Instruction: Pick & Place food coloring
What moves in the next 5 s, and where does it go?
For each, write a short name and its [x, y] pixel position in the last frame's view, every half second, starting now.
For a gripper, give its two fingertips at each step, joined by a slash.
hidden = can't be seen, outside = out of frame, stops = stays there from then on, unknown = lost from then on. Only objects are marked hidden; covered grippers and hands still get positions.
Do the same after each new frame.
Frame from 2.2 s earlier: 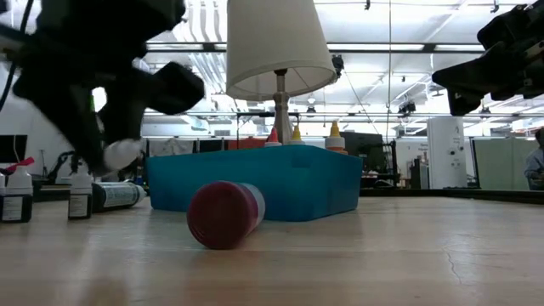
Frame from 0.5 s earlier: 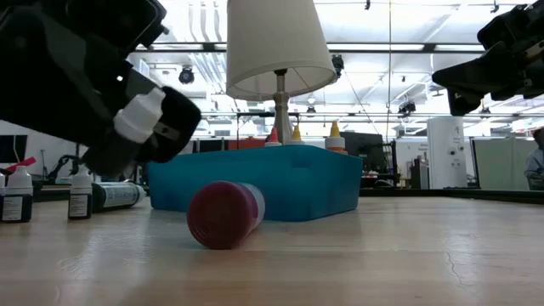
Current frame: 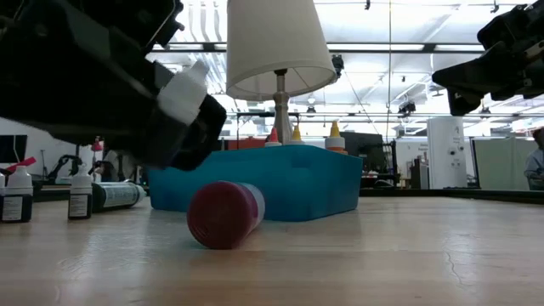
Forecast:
small dark bottle with purple label: [172, 117] [215, 123] [262, 120] [179, 120] [97, 119] [28, 113] [31, 94] [91, 132] [152, 169] [228, 164] [261, 146]
large maroon bottle: [225, 214] [225, 214] [245, 215] [245, 216] [246, 216] [246, 217] [251, 217] [273, 217] [296, 218] [311, 218] [319, 217]
robot's left gripper: [192, 123]/[171, 114] [237, 132]/[216, 123] [284, 132]/[265, 123] [262, 107]/[233, 94] [146, 138]/[84, 126] [72, 175]/outside [63, 119]/outside [145, 163]/[52, 161] [205, 191]/[133, 195] [273, 181]/[211, 180] [327, 158]/[277, 149]

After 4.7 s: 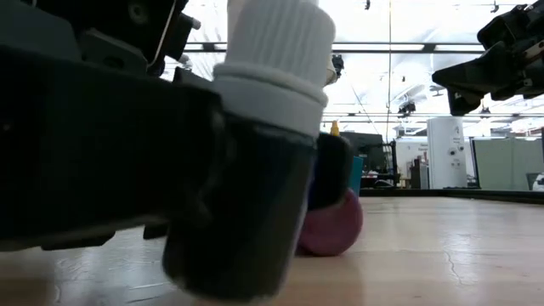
small dark bottle with purple label: [253, 144] [260, 158] [245, 202] [242, 224] stops
robot's left gripper: [319, 154]/[263, 143] [331, 161]/[276, 151] [330, 191]/[266, 190] [317, 163]/[259, 151] [231, 136]/[175, 123] [186, 84]/[144, 72] [210, 34]/[174, 18] outside outside outside outside

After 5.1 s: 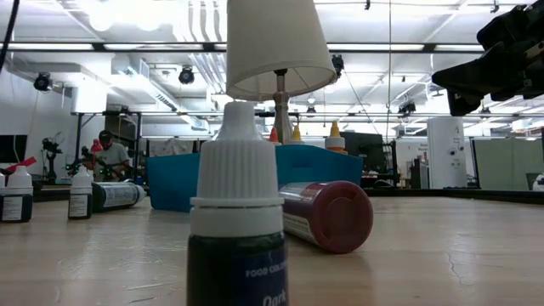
small dark bottle with purple label: [238, 225] [238, 225] [238, 225] [238, 225] [238, 225] [238, 225] [255, 181] [282, 106] [286, 44] [282, 61] [245, 98]
robot's left gripper: outside outside outside [315, 90]/[173, 52] [320, 217]/[167, 246] [318, 221]/[193, 246] [292, 226]/[252, 234] [317, 106]/[294, 101] [296, 44]/[288, 39] [288, 58]/[284, 55] [248, 89]/[245, 87]

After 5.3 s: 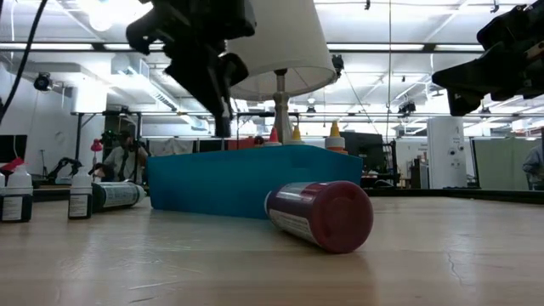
robot's left gripper: [231, 113]/[227, 112] [237, 134]/[235, 133] [251, 163]/[250, 163] [246, 176]/[245, 176] [232, 185]/[230, 185] [220, 175]/[219, 174] [211, 181]/[210, 181] [213, 180]/[211, 180] [214, 180]/[211, 180] [214, 163]/[210, 162] [197, 123]/[192, 119]

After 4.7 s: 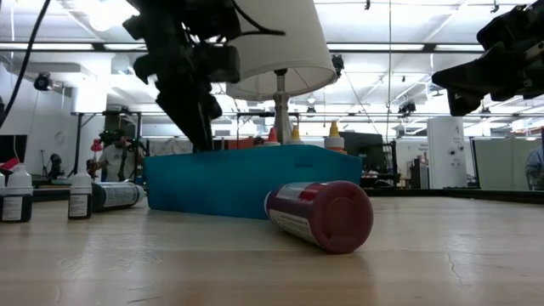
small dark bottle with white label: [81, 196] [81, 196] [81, 196] [81, 196] [81, 196] [81, 196] [81, 196] [82, 196] [90, 183] [132, 135] [182, 126]
robot's left gripper: [213, 149]/[209, 147] [176, 111]/[169, 106] [145, 115]/[137, 109] [128, 123]/[114, 111] [103, 140]/[82, 130] [97, 170]/[74, 165] [106, 187]/[84, 185] [102, 187]/[91, 186] [102, 178]/[97, 177] [145, 124]/[142, 123] [195, 119]/[192, 118]

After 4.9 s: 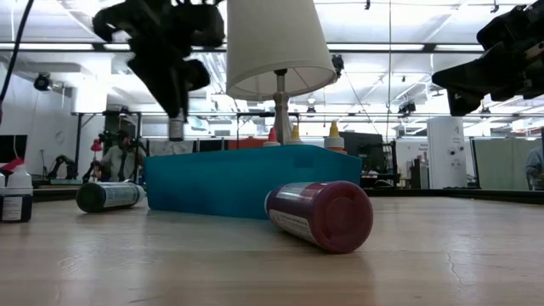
small dark bottle with white label: [176, 124] [204, 134] [217, 144] [218, 152] hidden hidden hidden hidden hidden hidden hidden
robot's left gripper: [185, 117]/[182, 115] [220, 127]/[218, 126] [224, 133]/[222, 133] [228, 155]/[226, 154] [233, 176]/[232, 176] [230, 184]/[229, 184] [233, 183]/[230, 184] [233, 175]/[230, 175] [232, 139]/[229, 138] [183, 94]/[176, 91] [130, 73]/[121, 67]

